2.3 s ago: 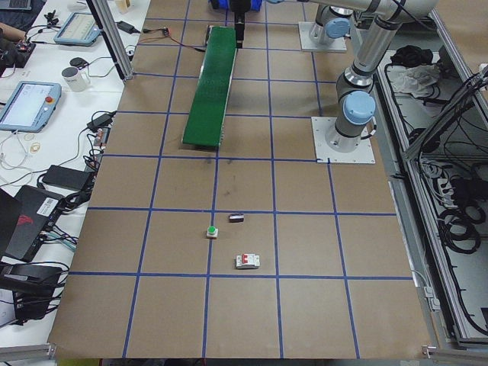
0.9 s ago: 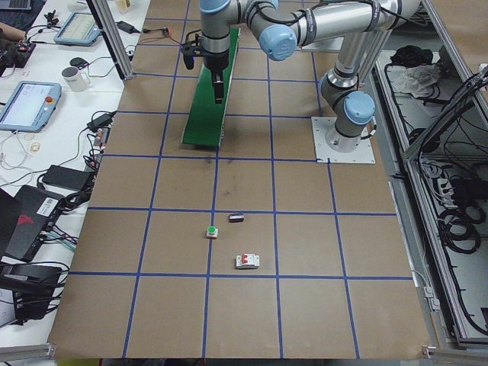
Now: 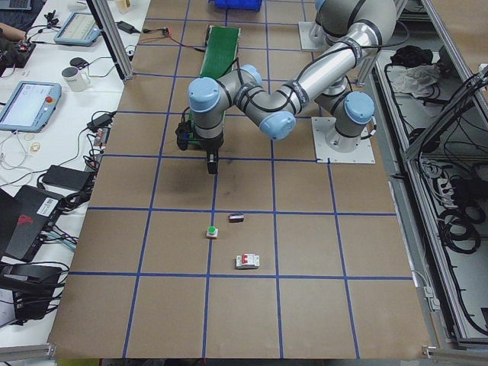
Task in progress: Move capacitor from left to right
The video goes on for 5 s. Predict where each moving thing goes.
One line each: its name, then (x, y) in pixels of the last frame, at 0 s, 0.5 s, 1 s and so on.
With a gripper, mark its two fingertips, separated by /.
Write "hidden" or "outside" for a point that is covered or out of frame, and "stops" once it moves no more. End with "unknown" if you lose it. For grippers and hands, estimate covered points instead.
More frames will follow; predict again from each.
dark cylindrical capacitor: (236, 218) (236, 218) (236, 218) (236, 218) (236, 218) (237, 218) (239, 215) (234, 198) (216, 159) (205, 133) (201, 126)
robot's left gripper: (215, 173)/(215, 151) (220, 197)/(221, 175) (224, 215)/(224, 193) (228, 224)/(228, 203) (234, 228)/(232, 207) (235, 228)/(233, 209) (236, 222)/(235, 214) (241, 211)/(241, 203) (218, 173)/(218, 165) (202, 135)/(203, 128) (195, 124)/(196, 118)

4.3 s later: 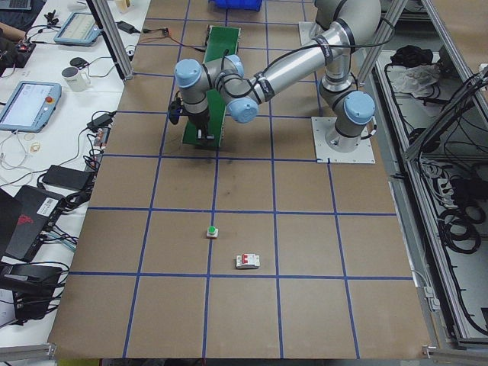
dark cylindrical capacitor: (207, 136) (202, 129) (198, 121) (196, 116) (199, 117) (202, 117) (204, 108) (205, 101) (207, 94) (208, 87) (210, 82)
robot's left gripper: (206, 146)/(207, 139) (197, 127)/(199, 121) (191, 120)/(192, 115) (196, 121)/(197, 116) (202, 122)/(203, 116) (197, 122)/(199, 113) (197, 110)/(199, 95) (208, 102)/(209, 87) (212, 84)/(212, 69) (211, 76)/(212, 61) (211, 73)/(212, 59)
robot's right gripper: outside outside outside outside outside outside outside outside outside (225, 18)/(225, 8) (222, 33)/(221, 26)

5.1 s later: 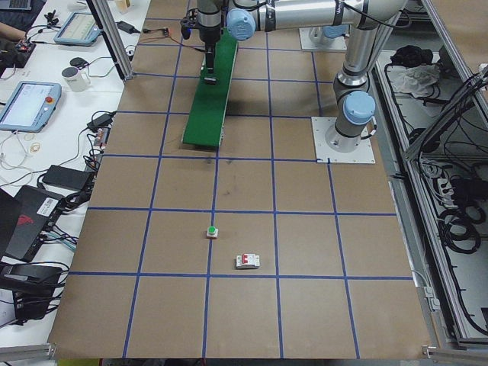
robot's right gripper: (221, 35)/(221, 28) (220, 36)/(220, 29) (220, 36)/(220, 29) (220, 38)/(221, 30) (219, 40)/(221, 33) (220, 45)/(223, 39) (220, 49)/(222, 43) (219, 44)/(219, 40) (218, 18)/(218, 15) outside outside

